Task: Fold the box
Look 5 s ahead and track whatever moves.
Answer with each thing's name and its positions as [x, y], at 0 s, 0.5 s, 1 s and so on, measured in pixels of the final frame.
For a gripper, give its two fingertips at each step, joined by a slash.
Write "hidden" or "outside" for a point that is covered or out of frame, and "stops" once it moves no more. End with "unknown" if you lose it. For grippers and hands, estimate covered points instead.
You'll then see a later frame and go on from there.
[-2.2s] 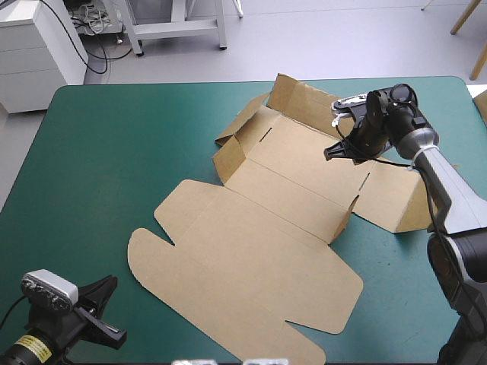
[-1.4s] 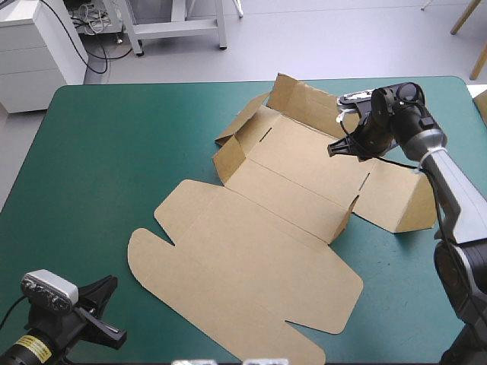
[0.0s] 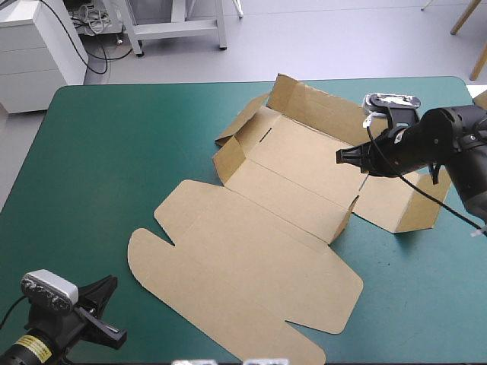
brown cardboard box: [283, 218] [283, 218] [283, 218] [283, 218] [283, 218] [283, 218] [283, 218] [287, 219] [296, 224] [301, 230] [297, 233]
right gripper: [361, 171]/[365, 169] [363, 182]/[363, 176] [354, 199]/[384, 206] [350, 206]/[380, 215] [344, 212]/[371, 220] [339, 217]/[365, 226] [338, 222]/[355, 228] [346, 220]/[351, 222] [354, 205]/[357, 204] [348, 187]/[351, 185] [328, 176]/[331, 174]

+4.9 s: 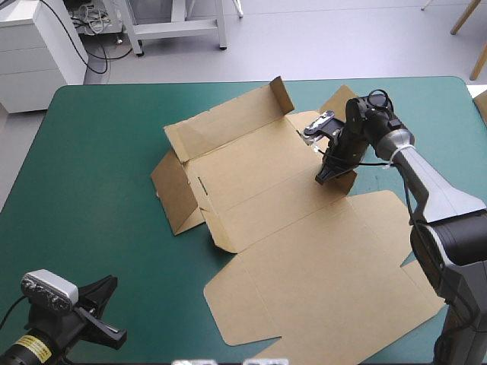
brown cardboard box: [303, 231] [277, 239] [253, 251] [262, 253] [266, 252] stops
left gripper: [112, 276]/[116, 279] [112, 276]/[116, 279] [112, 276]/[116, 279] [112, 276]/[116, 279] [112, 276]/[116, 279] [112, 276]/[116, 279] [112, 276]/[116, 279] [110, 275]/[119, 280] [105, 273]/[126, 283] [101, 272]/[132, 286] [113, 246]/[145, 260]
right gripper: [339, 176]/[342, 174] [294, 176]/[296, 173] [258, 189]/[258, 186] [254, 192]/[253, 189] [253, 180]/[253, 169] [263, 157]/[270, 139] [315, 174]/[327, 159] [364, 232]/[371, 225] [368, 255]/[374, 249] [371, 278]/[376, 274] [371, 278]/[376, 275]

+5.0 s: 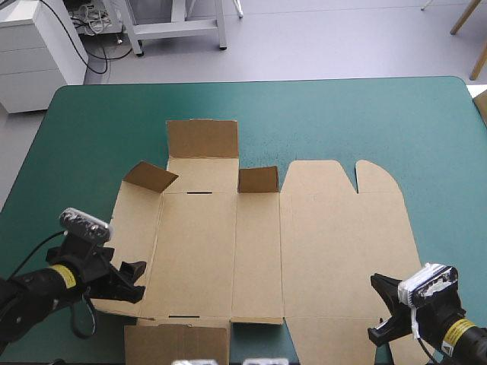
brown cardboard box: [266, 252] [266, 252] [266, 252] [266, 252] [266, 252] [266, 252] [262, 252] [245, 249] [253, 242] [247, 242] [249, 246]
left gripper: [112, 249]/[145, 263] [123, 215]/[151, 229] [110, 203]/[116, 224] [100, 218]/[111, 235] [116, 247]/[127, 263] [129, 257]/[140, 268] [127, 258]/[131, 263] [119, 229]/[122, 232] [163, 175]/[165, 178] [209, 146]/[209, 151] [217, 150]/[217, 154]

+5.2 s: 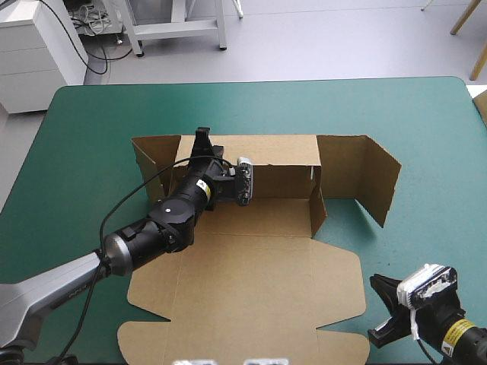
right gripper: [371, 278]/[375, 275] [358, 289]/[380, 271] [373, 282]/[400, 267] [395, 217]/[430, 209] [388, 161]/[409, 157] [370, 117]/[377, 114] [360, 109]/[365, 106] [349, 128]/[352, 124] [338, 146]/[340, 143] [333, 181]/[334, 177] [324, 207]/[325, 203]

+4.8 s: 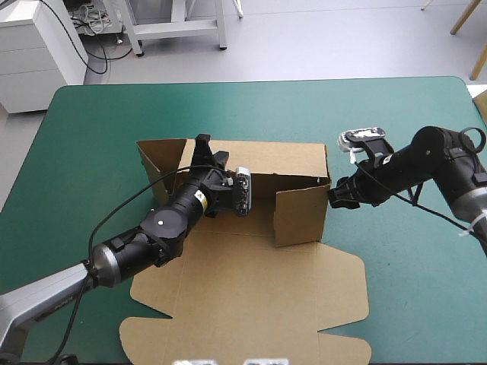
brown cardboard box: [245, 252] [245, 252] [245, 252] [245, 252] [243, 254] [242, 255] [245, 254] [251, 256] [268, 254] [281, 250] [287, 245]
left gripper: [226, 154]/[226, 159] [226, 154]/[226, 159] [226, 154]/[226, 158] [227, 154]/[227, 159] [231, 154]/[230, 167] [236, 159]/[235, 184] [234, 173]/[235, 197] [234, 189]/[239, 213] [195, 159]/[210, 182] [143, 164]/[159, 180] [113, 215]/[120, 218]
right gripper: [332, 205]/[332, 201] [315, 207]/[318, 204] [310, 204]/[317, 202] [311, 205]/[322, 203] [313, 205]/[319, 203] [311, 203]/[316, 202] [313, 201]/[318, 200] [316, 202]/[322, 200] [328, 197]/[333, 195] [339, 181]/[344, 180] [344, 158]/[348, 158]

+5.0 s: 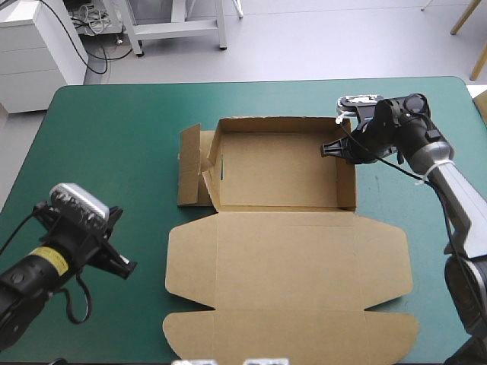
brown cardboard box: [287, 246] [284, 237] [282, 238] [282, 238] [282, 238] [282, 238] [295, 243] [303, 211] [311, 198] [316, 201] [318, 202]
left gripper: [114, 208]/[122, 211] [101, 282]/[106, 286] [98, 286]/[103, 289] [98, 286]/[103, 289] [98, 286]/[103, 289] [98, 286]/[103, 289] [98, 286]/[103, 289] [97, 286]/[104, 290] [87, 281]/[117, 298] [102, 264]/[131, 277] [105, 212]/[137, 222]
right gripper: [344, 159]/[348, 159] [339, 154]/[344, 154] [337, 154]/[356, 153] [351, 138]/[369, 136] [338, 153]/[362, 152] [330, 169]/[352, 166] [341, 164]/[346, 162] [364, 136]/[369, 134] [382, 132]/[387, 131] stops

